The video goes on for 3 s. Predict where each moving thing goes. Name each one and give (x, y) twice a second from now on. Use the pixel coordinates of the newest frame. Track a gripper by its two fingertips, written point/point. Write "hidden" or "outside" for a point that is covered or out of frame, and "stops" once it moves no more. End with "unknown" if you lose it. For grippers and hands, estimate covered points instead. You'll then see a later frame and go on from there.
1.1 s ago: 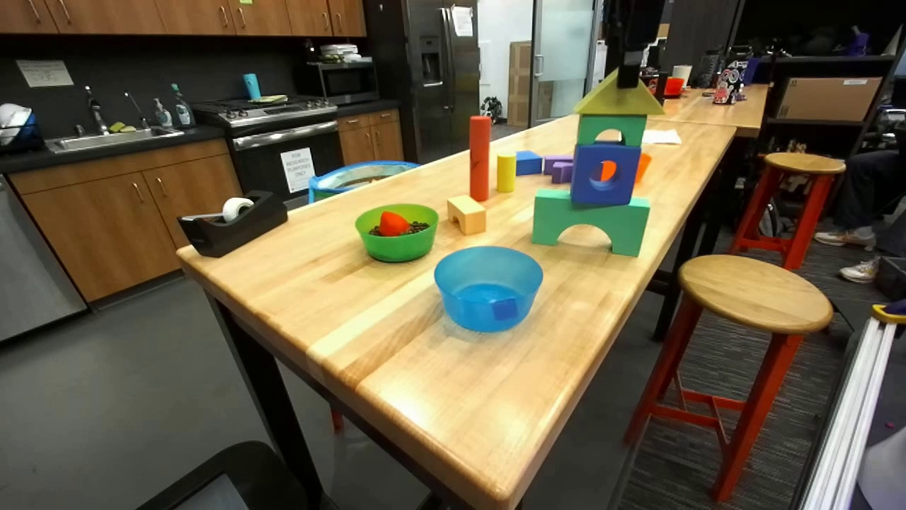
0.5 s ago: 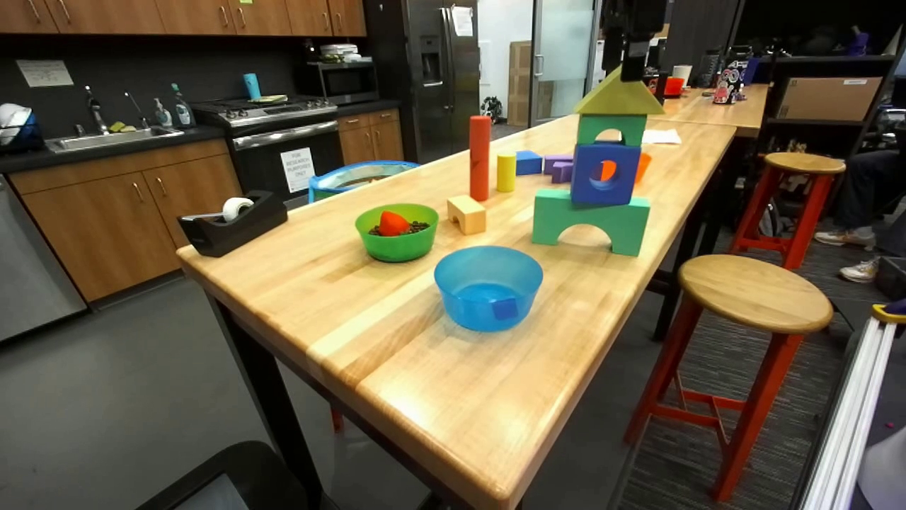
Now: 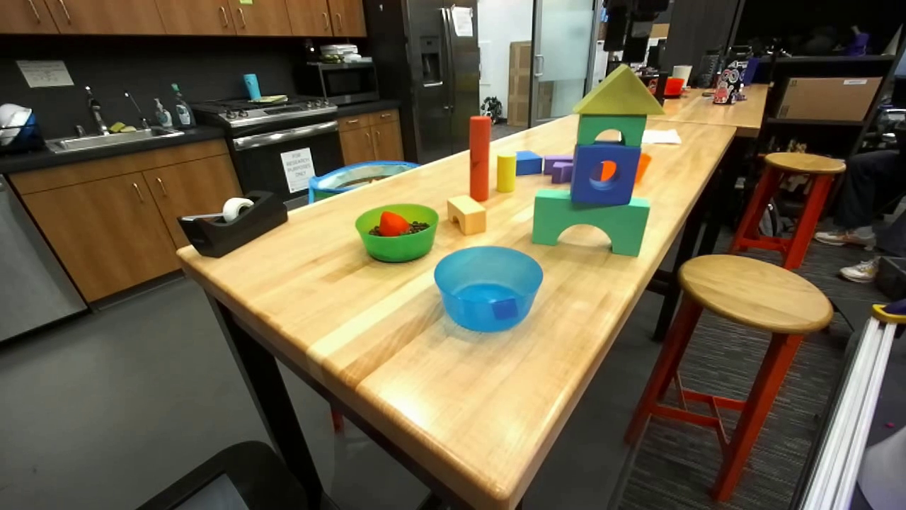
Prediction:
gripper: (612, 53)/(632, 64) (624, 24)/(646, 34) (650, 22)/(677, 33) (695, 33)/(732, 47) (707, 65)/(759, 79) (708, 83)/(766, 99) (708, 84)/(765, 99)

